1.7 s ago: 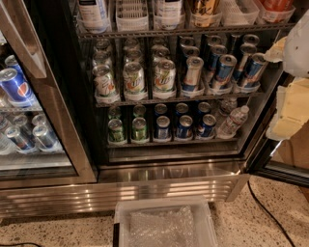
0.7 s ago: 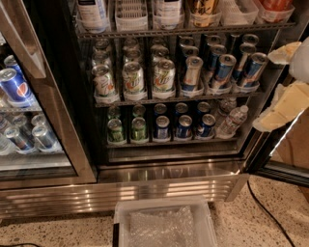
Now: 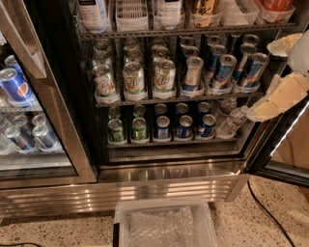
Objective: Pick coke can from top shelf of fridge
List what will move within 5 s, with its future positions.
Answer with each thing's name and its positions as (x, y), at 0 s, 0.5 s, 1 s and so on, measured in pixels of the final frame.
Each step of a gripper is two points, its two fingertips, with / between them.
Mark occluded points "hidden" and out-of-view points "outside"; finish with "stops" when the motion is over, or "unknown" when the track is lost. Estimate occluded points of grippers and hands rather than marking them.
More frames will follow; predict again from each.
robot gripper: (247, 114)/(268, 47) (239, 105)/(269, 46) (231, 91)/(275, 37) (227, 78)/(282, 27) (227, 70)/(286, 20) (223, 57)/(282, 13) (228, 41)/(284, 7) (232, 29)/(288, 2) (239, 28)/(295, 1) (241, 27)/(296, 1) (244, 22)/(297, 1)

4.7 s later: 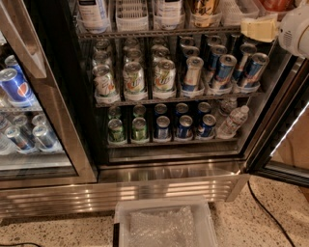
robot gripper: (241, 26)/(296, 1) (245, 20)/(297, 1) (249, 13)/(298, 0) (251, 8)/(298, 0) (253, 6)/(298, 0) (255, 7)/(298, 1) (254, 6)/(296, 1) (251, 5)/(290, 2) (256, 3)/(288, 5) (258, 2)/(287, 5) (259, 2)/(287, 5)

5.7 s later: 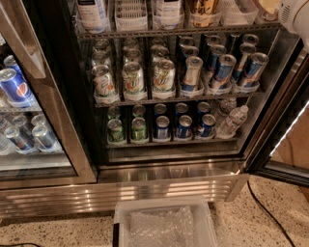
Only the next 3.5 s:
red coke can: (277, 3) (276, 1) (270, 5) (262, 13) (253, 21) (247, 26) (231, 39) (215, 58)
robot gripper: (260, 0)/(288, 2) (263, 0)/(291, 0) (259, 2)/(285, 0) (250, 6)/(275, 1) (242, 10)/(266, 2) (237, 16)/(259, 7) (217, 34)/(238, 23) (202, 52)/(220, 41)

